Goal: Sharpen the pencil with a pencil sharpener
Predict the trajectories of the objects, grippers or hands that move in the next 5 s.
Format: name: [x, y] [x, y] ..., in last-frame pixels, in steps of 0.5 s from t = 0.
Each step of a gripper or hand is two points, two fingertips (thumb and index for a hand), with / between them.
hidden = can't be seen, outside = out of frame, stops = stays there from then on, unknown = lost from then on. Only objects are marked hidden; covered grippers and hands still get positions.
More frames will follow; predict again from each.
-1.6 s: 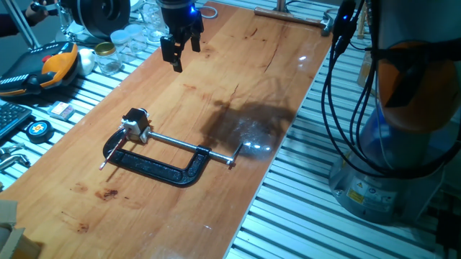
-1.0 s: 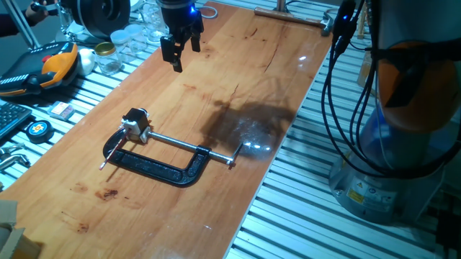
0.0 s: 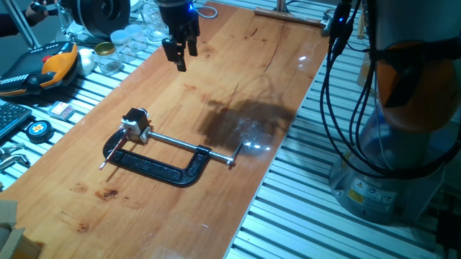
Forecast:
gripper: [181, 69]/[193, 54] [185, 67]/[190, 61] [188, 64]/[188, 64] [188, 65]/[188, 65] [188, 65]/[188, 65] [187, 67]/[187, 67] [183, 73]/[183, 73] [180, 73]/[180, 73] [176, 72]/[176, 72] [172, 71]/[172, 71] [173, 74]/[173, 74]

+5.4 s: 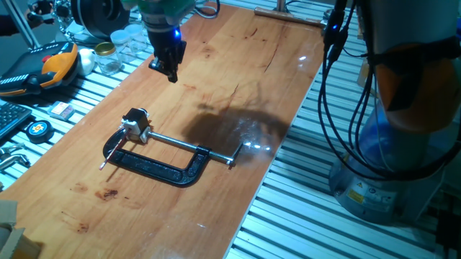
operator's hand: [40, 14]/[45, 19] [38, 17]/[43, 22] [37, 17]/[42, 21] [35, 16]/[40, 20] [34, 13]/[39, 18] [30, 5]/[35, 9] outside outside outside outside outside
gripper: [172, 80]/[172, 80] [169, 86]/[169, 86] [163, 87]/[163, 87] [155, 83]/[155, 83] [155, 84]/[155, 84] [155, 84]/[155, 84] [155, 83]/[155, 83] [155, 84]/[155, 84] [154, 90]/[154, 90] [152, 96]/[152, 96] [153, 99]/[153, 99]

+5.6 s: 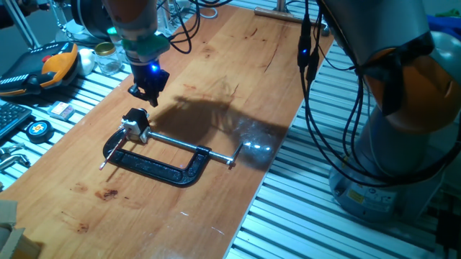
operator's hand: [26, 4]/[31, 9] [26, 5]/[31, 9] [26, 6]/[31, 10] [20, 10]/[25, 14] [14, 15]/[18, 19] stops

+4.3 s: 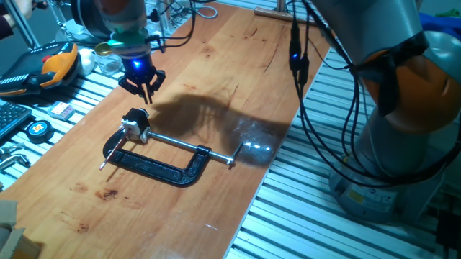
gripper: [146, 101]/[149, 101] [147, 102]/[147, 102] [145, 103]/[148, 103] [142, 102]/[151, 103] [145, 103]/[148, 103] [145, 103]/[148, 104] [144, 103]/[147, 104] [143, 103]/[147, 105] [141, 104]/[149, 108] [142, 107]/[150, 110] [143, 108]/[150, 112]

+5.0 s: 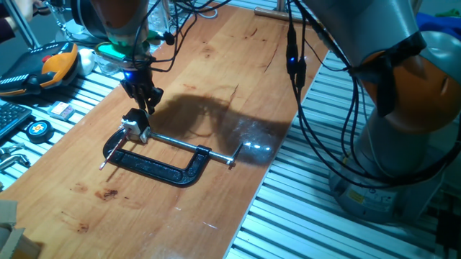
gripper: [143, 108]/[150, 112] [143, 111]/[151, 114] [143, 113]/[151, 116] [143, 114]/[151, 117] [143, 114]/[150, 117] [146, 116]/[148, 117] [146, 116]/[149, 117] [148, 116]/[151, 117] [148, 116]/[151, 117] stops

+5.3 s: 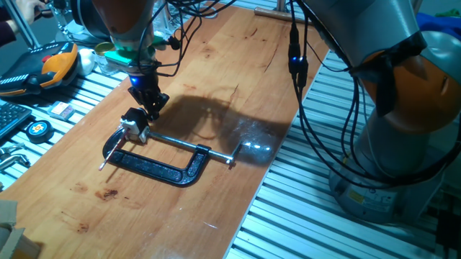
gripper: [152, 116]/[154, 117] [154, 117]/[157, 118] [155, 116]/[157, 117] [155, 114]/[158, 115] [155, 112]/[157, 113] [153, 110]/[155, 111] [151, 109]/[153, 110] [148, 106]/[151, 107] [146, 105]/[149, 106] [144, 102]/[147, 103] [142, 101]/[144, 102]

